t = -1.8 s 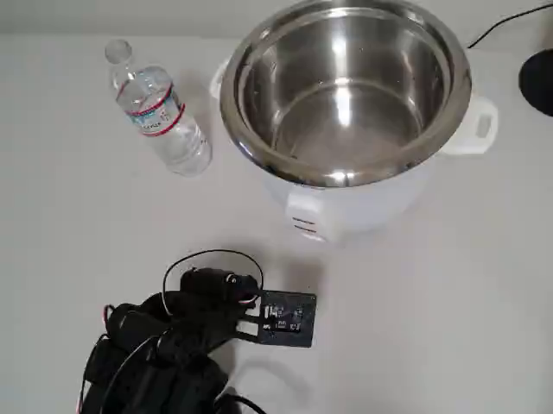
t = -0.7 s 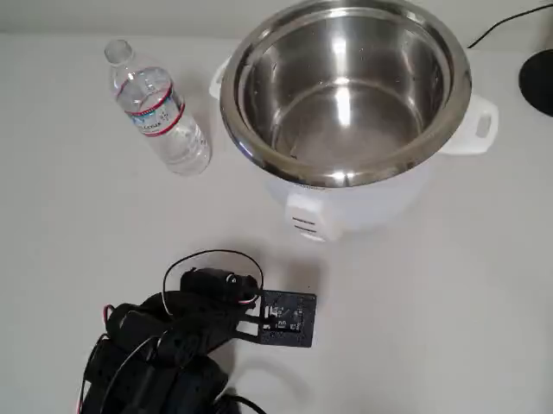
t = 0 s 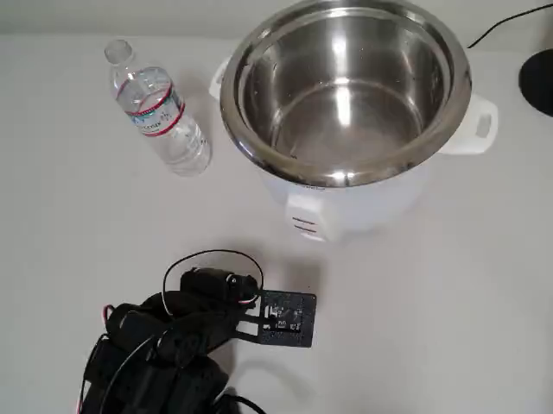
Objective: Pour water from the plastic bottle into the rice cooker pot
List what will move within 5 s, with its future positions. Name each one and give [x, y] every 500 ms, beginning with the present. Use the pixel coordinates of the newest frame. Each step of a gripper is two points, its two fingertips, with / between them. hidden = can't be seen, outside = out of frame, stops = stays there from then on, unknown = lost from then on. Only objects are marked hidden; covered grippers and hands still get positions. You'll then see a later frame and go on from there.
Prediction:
clear plastic water bottle: [162, 116] [162, 116] [162, 116] [162, 115] [164, 112] [172, 100] [181, 90] [176, 78] [141, 47] [116, 12] [142, 8]
gripper: [255, 291]/[255, 291] [223, 286]/[222, 284] [170, 215]/[117, 200] [198, 156]/[132, 148] [209, 110]/[143, 107] [217, 107]/[157, 107] [219, 97]/[190, 98] [207, 94]/[187, 95] [157, 51]/[134, 53] [129, 18]/[102, 14] [150, 4]/outside

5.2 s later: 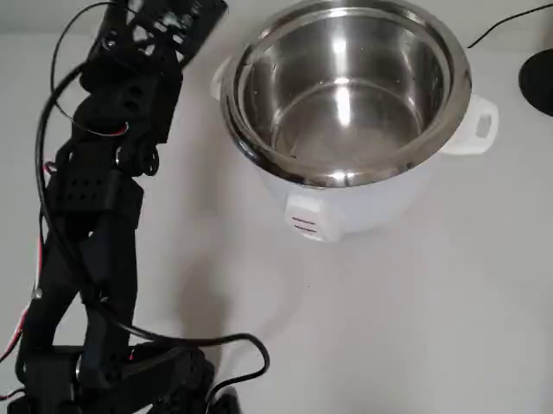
clear plastic water bottle: [156, 7] [220, 16] [246, 22] [266, 11] [280, 9] [283, 6] [287, 2] [290, 3] [296, 5] [255, 9] [183, 13]
gripper: [158, 7]/outside [187, 13]/outside outside outside outside outside outside outside outside outside outside

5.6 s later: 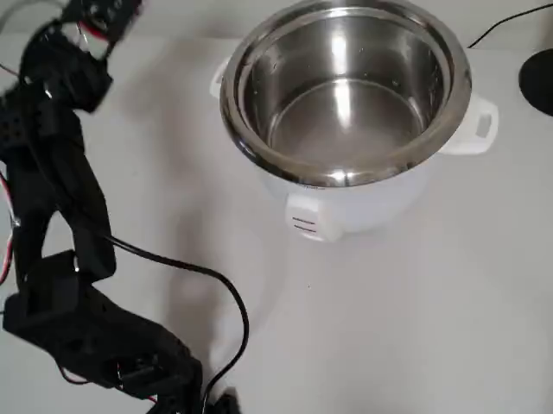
clear plastic water bottle: [97, 19] [119, 67] [140, 92] [159, 79] [116, 79] [143, 85] [153, 134] [163, 184] [168, 214] stops
gripper: [97, 62]/[78, 49] [138, 113]/[119, 108] [159, 117]/[129, 119] [187, 87]/[135, 97] [156, 104]/[94, 113] [162, 116]/[97, 111] [187, 170]/[180, 159] [226, 263]/[226, 263] [238, 283]/[238, 283] stops

